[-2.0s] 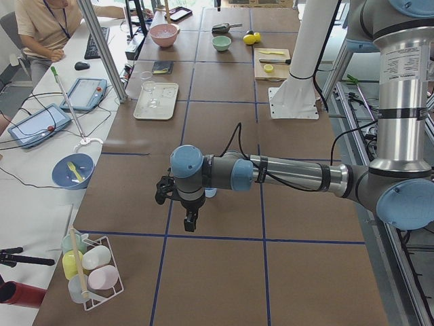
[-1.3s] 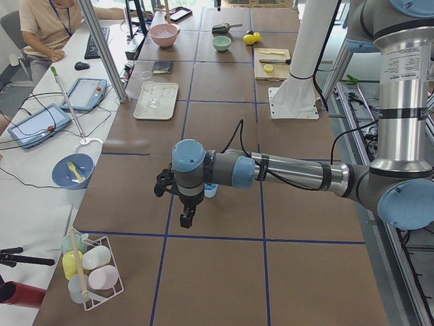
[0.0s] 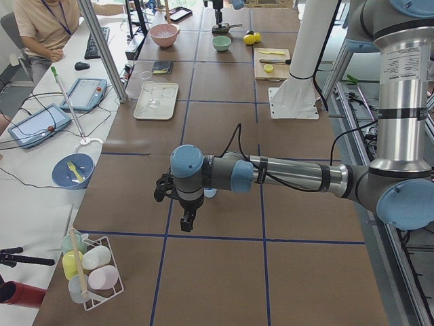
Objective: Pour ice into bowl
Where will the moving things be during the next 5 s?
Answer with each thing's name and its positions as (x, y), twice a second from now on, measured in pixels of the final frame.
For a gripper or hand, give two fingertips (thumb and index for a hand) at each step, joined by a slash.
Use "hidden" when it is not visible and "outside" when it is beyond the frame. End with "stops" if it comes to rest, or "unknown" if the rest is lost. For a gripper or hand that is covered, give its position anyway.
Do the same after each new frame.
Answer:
green bowl: (221, 43) (221, 43) (221, 43) (220, 43) (219, 45) (217, 64) (215, 82) (217, 100) (217, 106) stops
robot's left gripper: (190, 228)/(198, 205) (190, 226)/(198, 204) (189, 226)/(197, 203) (190, 226)/(198, 203) (189, 225)/(197, 202) (188, 224)/(197, 202) (186, 217)/(196, 195) (184, 208)/(195, 187) (184, 206)/(195, 185) (181, 205)/(192, 184) (174, 192)/(188, 173)
robot's right gripper: (220, 29)/(217, 26) (219, 38)/(218, 33) (221, 43)/(220, 38) (221, 45)/(220, 42) (218, 43)/(218, 43) (213, 55)/(213, 55) (219, 85)/(219, 85) (221, 104)/(222, 104) (223, 107)/(223, 107) (221, 107)/(225, 104) (211, 81)/(219, 80)

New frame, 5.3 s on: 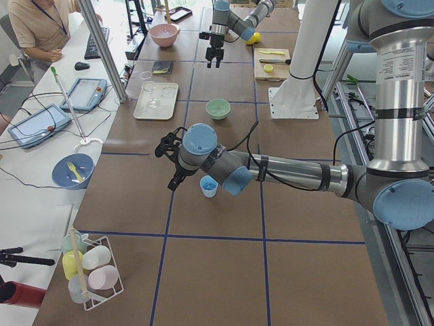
hand on the left: (60, 51)/(61, 56) (58, 53)/(60, 58) (57, 54)/(60, 58) (56, 54)/(60, 59) (55, 55)/(59, 60) (53, 59)/(56, 64) (50, 63)/(53, 68) stops
hand on the right: outside (87, 25)/(92, 25) (86, 24)/(91, 24) (84, 24)/(89, 24) (82, 24)/(86, 24) (69, 39)/(74, 39) (56, 53)/(61, 53) outside outside outside outside
robot's left gripper: (175, 186)/(189, 167) (195, 185)/(203, 166) (210, 192)/(213, 172) (219, 193)/(220, 173) (225, 195)/(226, 177) (222, 196)/(223, 179) (219, 197)/(219, 180) (210, 198)/(210, 181) (204, 194)/(204, 178) (201, 199)/(200, 182) (199, 198)/(199, 182)

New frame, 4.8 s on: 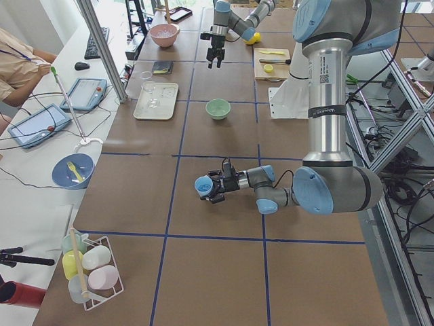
light blue cup: (205, 187) (202, 187) (204, 170) (210, 146) (216, 127) (218, 117) (218, 113) (217, 108) stops
hand on the left: (49, 65)/(52, 69) (49, 65)/(52, 69) (49, 64)/(53, 69) (49, 64)/(53, 69) (50, 64)/(54, 69) (48, 63)/(52, 67) (43, 58)/(46, 58) (37, 54)/(40, 50) (36, 54)/(40, 51) (37, 56)/(41, 55) (39, 57)/(43, 55)
robot's left gripper: (200, 198)/(199, 181) (197, 197)/(197, 184) (194, 180)/(197, 169) (195, 149)/(201, 142) (209, 128)/(215, 124) (211, 116)/(217, 117) (211, 108)/(217, 114) (210, 100)/(216, 110) (210, 103)/(215, 114) stops

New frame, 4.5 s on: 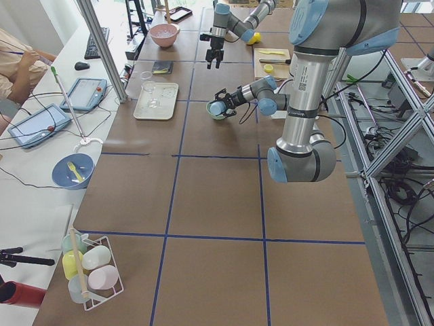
light blue cup: (218, 108) (217, 108) (216, 108) (219, 118) (219, 127) (217, 139) (215, 160) (213, 174) (211, 185) stops
hand on the left: (37, 56)/(41, 55) (39, 57)/(43, 55) (41, 57)/(44, 56) (41, 57)/(45, 56) (41, 59)/(45, 56) (41, 60)/(45, 57) (41, 60)/(45, 57) (42, 60)/(46, 58) (39, 59)/(43, 56) (19, 49)/(20, 44) (3, 41)/(1, 34)
robot's left gripper: (210, 104)/(216, 115) (210, 103)/(215, 114) (209, 106)/(216, 114) (213, 122)/(219, 122) (217, 137)/(219, 131) (213, 146)/(214, 139) (212, 167)/(212, 157) (208, 187)/(208, 176) (206, 194)/(206, 182) (204, 190)/(205, 179) (203, 191)/(203, 179)

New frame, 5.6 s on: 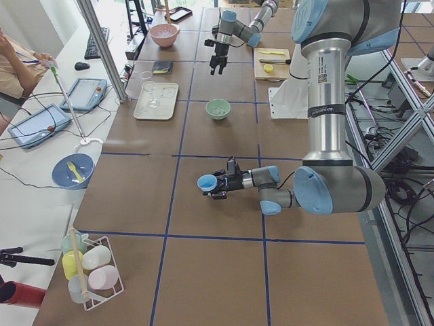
hand on the left: (3, 39)/(1, 33) (4, 40)/(1, 33) (4, 40)/(1, 33) (5, 41)/(2, 33) (6, 42)/(2, 33) (6, 42)/(2, 34) (7, 43)/(2, 35) (7, 43)/(2, 35) (9, 45)/(5, 37) (18, 49)/(16, 43) (26, 54)/(28, 48)
robot's left gripper: (202, 193)/(203, 181) (204, 194)/(205, 178) (207, 196)/(209, 180) (216, 195)/(218, 179) (225, 196)/(231, 181) (236, 199)/(245, 185) (230, 204)/(241, 190) (195, 203)/(209, 190) (163, 192)/(178, 177) stops
robot's right gripper: (212, 77)/(219, 76) (212, 77)/(219, 76) (212, 77)/(219, 76) (212, 77)/(220, 76) (213, 77)/(220, 76) (213, 77)/(220, 77) (215, 82)/(222, 81) (216, 88)/(223, 87) (216, 98)/(223, 95) (220, 108)/(225, 101) (223, 108)/(224, 106)

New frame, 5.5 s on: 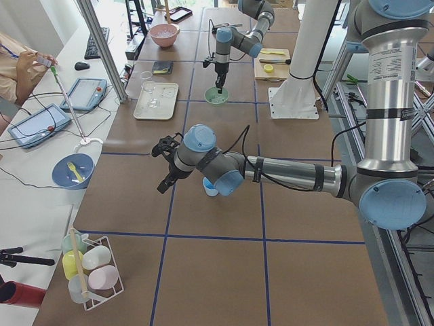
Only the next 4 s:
green bowl: (216, 96) (219, 72) (220, 53) (219, 46) (218, 43) (217, 46) stops
robot's left gripper: (163, 190)/(178, 175) (168, 197)/(183, 181) (172, 202)/(186, 185) stops
robot's right gripper: (220, 94)/(220, 93) (221, 67)/(221, 67) (221, 49)/(221, 48) (218, 41)/(218, 41) (217, 43)/(217, 43) (216, 46)/(216, 46) (218, 48)/(218, 48) (218, 46)/(218, 44) (213, 32)/(213, 31)

